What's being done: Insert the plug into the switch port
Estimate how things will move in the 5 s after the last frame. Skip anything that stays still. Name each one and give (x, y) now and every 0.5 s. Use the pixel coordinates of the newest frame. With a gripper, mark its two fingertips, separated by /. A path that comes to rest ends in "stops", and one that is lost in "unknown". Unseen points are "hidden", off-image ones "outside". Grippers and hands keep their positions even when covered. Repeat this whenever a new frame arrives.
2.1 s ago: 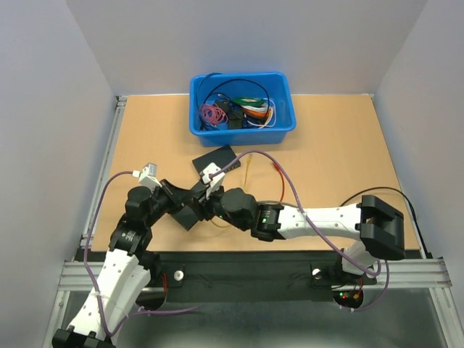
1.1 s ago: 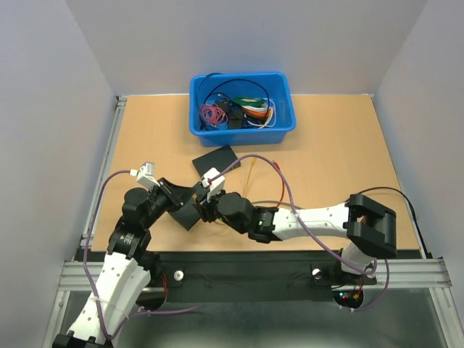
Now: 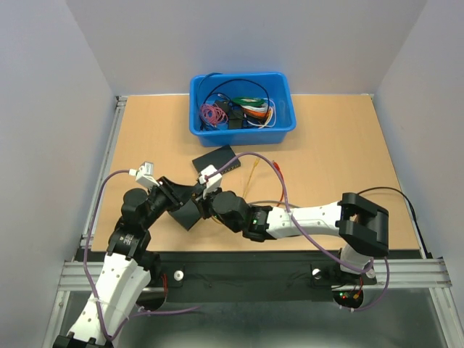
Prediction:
black network switch: (191, 206) (193, 205) (191, 206) (190, 205) (190, 205) (189, 205) (188, 205) (185, 202) (184, 200) stops
yellow ethernet cable: (235, 203) (254, 203) (252, 211) (251, 212) (251, 212) (250, 213) (249, 213) (247, 215) (245, 218) (244, 220) (243, 222)
robot's left gripper: (191, 189)/(195, 187) (182, 189)/(196, 181) (172, 185)/(185, 176) (177, 188)/(189, 179) (179, 188)/(190, 179) (179, 189)/(190, 180) (180, 189)/(191, 180) (180, 188)/(191, 180) (183, 189)/(194, 182) (183, 189)/(194, 181) (173, 174)/(186, 165)
robot's right gripper: (192, 195)/(194, 194) (219, 215)/(220, 214) (210, 225)/(211, 224) (203, 223)/(205, 222) (205, 223)/(206, 222) (208, 223)/(209, 222) (205, 221)/(207, 220) (203, 220)/(204, 218) (202, 216)/(203, 215) stops

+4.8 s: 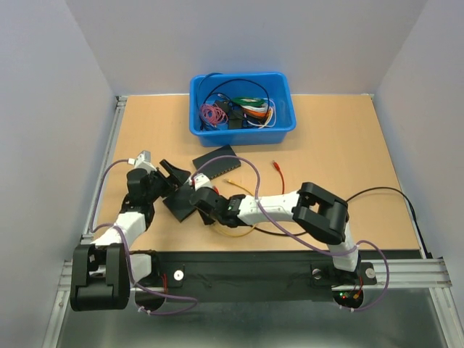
robot's left gripper: (176, 181)/(189, 172) (175, 184)/(188, 174) (182, 190)/(195, 181) (182, 191)/(195, 182) (183, 189)/(197, 181) (183, 187)/(197, 180) (188, 186)/(201, 180) (190, 187)/(203, 180) (181, 183)/(195, 175) (172, 182)/(186, 173) (171, 183)/(185, 173)
robot's right gripper: (203, 214)/(205, 213) (213, 218)/(215, 217) (207, 217)/(209, 216) (206, 218)/(208, 217) (206, 216)/(207, 215) (203, 215)/(204, 213) (193, 208)/(194, 207) (200, 212)/(210, 204) (211, 214)/(221, 203) (220, 216)/(226, 206) (212, 213)/(218, 202)

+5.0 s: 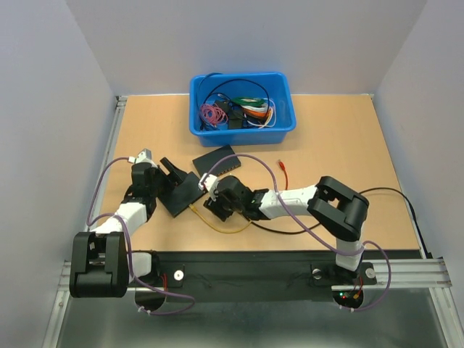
black network switch: (183, 194) (183, 194) (183, 194) (183, 194) (183, 194) (186, 200) (188, 204) stops
yellow ethernet cable: (238, 220) (238, 220) (238, 221) (238, 222) (239, 223) (246, 221) (250, 219) stops
gray ethernet cable: (278, 205) (278, 205) (277, 207) (276, 209) (275, 210) (275, 212) (274, 215) stops
robot's left gripper: (171, 183)/(185, 173) (172, 183)/(186, 173) (172, 182)/(185, 173) (172, 181)/(185, 171) (169, 176)/(183, 165) (175, 183)/(188, 172) (180, 192)/(192, 180) (178, 188)/(191, 178) (180, 189)/(193, 179) stops
robot's right gripper: (212, 213)/(218, 202) (211, 207)/(217, 196) (212, 202)/(219, 192) (215, 202)/(216, 200) (213, 204)/(214, 203) stops

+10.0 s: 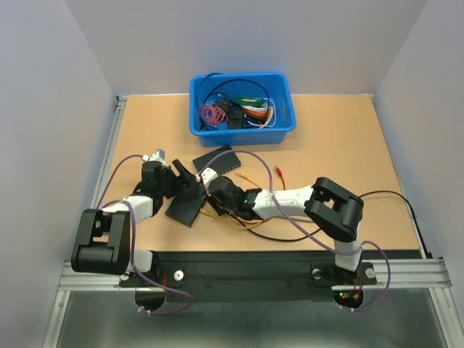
black network switch: (186, 203) (186, 202) (185, 200) (185, 199) (185, 199) (185, 198) (183, 198) (175, 200) (170, 205) stops
yellow ethernet cable: (248, 216) (248, 216) (247, 215) (246, 215) (247, 214) (248, 210) (246, 210) (237, 216) (223, 234) stops
red ethernet cable: (265, 211) (265, 211) (264, 211) (264, 211) (264, 210) (265, 207) (265, 207) (262, 208) (247, 217) stops
gray ethernet cable: (270, 216) (270, 216) (268, 215) (267, 215) (267, 215) (267, 212) (266, 212) (259, 216) (249, 229) stops
robot's left gripper: (182, 186)/(196, 177) (183, 184)/(198, 177) (183, 183)/(198, 175) (184, 181)/(200, 174) (185, 181)/(200, 174) (182, 181)/(198, 174) (181, 180)/(199, 172) (173, 181)/(191, 172) (176, 181)/(194, 171) (177, 182)/(195, 173) (178, 173)/(195, 166)
robot's right gripper: (211, 205)/(212, 204) (209, 205)/(210, 204) (208, 204)/(209, 203) (208, 203)/(209, 202) (208, 201)/(209, 200) (206, 197)/(207, 196) (205, 197)/(206, 196) (188, 206)/(192, 201) (178, 208)/(186, 195) (206, 194)/(218, 183) (212, 187)/(228, 179)

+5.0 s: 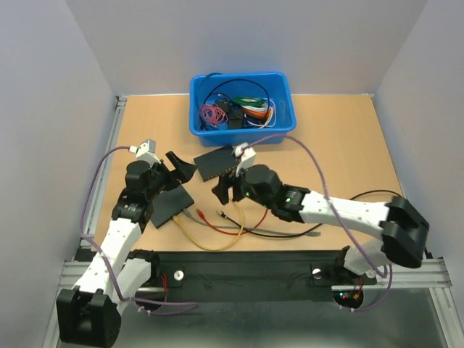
robot's left gripper: (178, 173)/(195, 166) (184, 179)/(200, 172) (228, 196)/(246, 192) (224, 192)/(243, 186) (214, 208)/(233, 201) (216, 213)/(235, 206) (219, 212)/(237, 205) (225, 212)/(230, 209) (227, 210)/(230, 209) (227, 196)/(229, 195) (223, 193)/(225, 192)
robot's right gripper: (212, 187)/(228, 179) (226, 140)/(246, 144) (249, 132)/(271, 139) (261, 136)/(280, 143) (262, 136)/(279, 144) (262, 136)/(279, 144) (270, 143)/(290, 152) (273, 157)/(294, 164) (251, 188)/(266, 186) (228, 202)/(235, 198) (228, 208)/(236, 203)

